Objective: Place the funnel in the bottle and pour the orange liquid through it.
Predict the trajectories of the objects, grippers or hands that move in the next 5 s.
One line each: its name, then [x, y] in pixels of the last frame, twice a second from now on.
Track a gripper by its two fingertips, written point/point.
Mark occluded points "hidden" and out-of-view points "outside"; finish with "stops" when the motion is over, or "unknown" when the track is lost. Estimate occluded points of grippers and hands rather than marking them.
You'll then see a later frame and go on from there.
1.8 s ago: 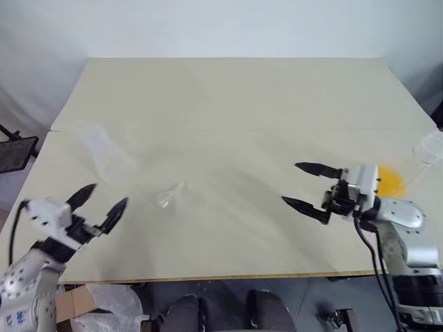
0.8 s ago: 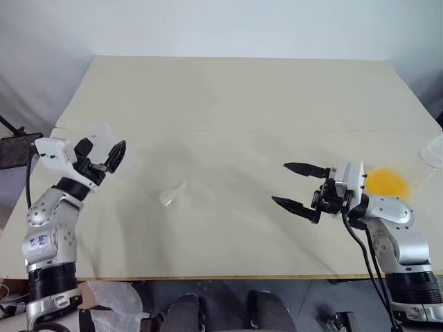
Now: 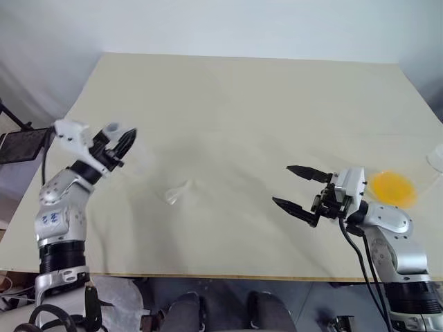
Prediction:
translucent plastic conical flask: [128, 149] [236, 153] [270, 175] [269, 173] [266, 173] [266, 174] [266, 174] [267, 174] [268, 174] [266, 174] [264, 173]
small clear funnel: [176, 193] hidden hidden [178, 193] [175, 194] [175, 194] [175, 193] [175, 193] [186, 178] [222, 151] [254, 140]
left gripper: [111, 129]/[136, 129] [237, 128]/[255, 145] [281, 148]/[291, 179] [267, 138]/[272, 172] [189, 142]/[201, 167] [170, 156]/[184, 175] [170, 172]/[183, 186] [171, 184]/[181, 193] [183, 170]/[187, 172] [219, 142]/[221, 146] [251, 134]/[253, 138]
right gripper: [286, 167]/[272, 198] [358, 185]/[327, 212] [376, 199]/[338, 224] [365, 191]/[329, 217] [321, 183]/[298, 216] [307, 186]/[290, 221] [304, 192]/[289, 227] [303, 196]/[290, 231] [323, 187]/[301, 216] [337, 181]/[307, 203] [335, 184]/[303, 204]

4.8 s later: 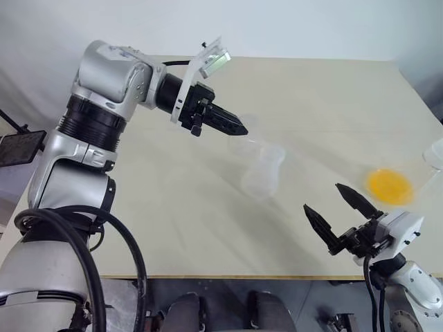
small clear funnel: [247, 138] [264, 145] [274, 145] [278, 147] [281, 149] [275, 149] stops
large clear plastic bottle: [412, 171] [414, 172] [414, 172] [414, 172] [415, 174] [411, 170] [411, 170] [410, 168] [402, 162] [347, 124] [323, 120]
left gripper: [246, 129]/[248, 133] [260, 140]/[262, 144] [270, 127]/[276, 139] [249, 126]/[256, 150] [198, 160]/[203, 190] [201, 178]/[208, 209] [202, 178]/[210, 210] [205, 175]/[214, 209] [207, 170]/[216, 206] [213, 163]/[224, 196] [218, 161]/[230, 193]
right gripper: [336, 183]/[304, 204] [334, 184]/[301, 205] [330, 184]/[296, 203] [363, 185]/[323, 201] [433, 190]/[381, 199] outside outside [442, 146]/[413, 152] [437, 141]/[407, 143] [367, 100]/[336, 111] [321, 100]/[297, 124]

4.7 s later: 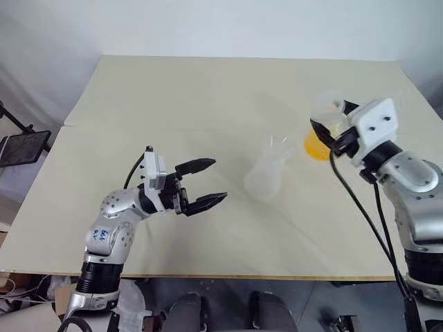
large clear plastic bottle: [328, 127] [320, 115] [324, 104] [327, 96] [328, 94] [332, 89] [334, 86] [339, 85] stops
left gripper: [216, 161]/[228, 194] [219, 160]/[232, 192] [220, 160]/[234, 192] [221, 160]/[235, 192] [223, 160]/[237, 190] [223, 158]/[238, 188] stops
right gripper: [339, 100]/[310, 120] [309, 100]/[288, 127] [303, 99]/[287, 126] [299, 99]/[286, 126] [298, 98]/[287, 127] [297, 98]/[289, 128] [298, 96]/[290, 128] [304, 95]/[295, 127] [306, 97]/[297, 128] stops

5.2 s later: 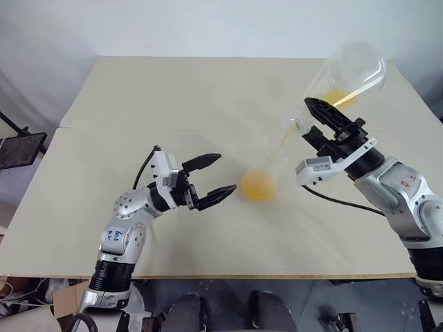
large clear plastic bottle: [341, 86] [343, 83] [341, 84] [342, 82] [341, 80] [341, 76] [337, 82] [369, 93] [395, 125] [412, 150] [426, 170]
right gripper: [305, 98]/[297, 129] [306, 98]/[298, 129] [305, 100]/[297, 130] [304, 98]/[297, 128] [304, 96]/[296, 127] [302, 94]/[296, 125] [301, 97]/[293, 128] [367, 68]/[336, 95] outside outside outside

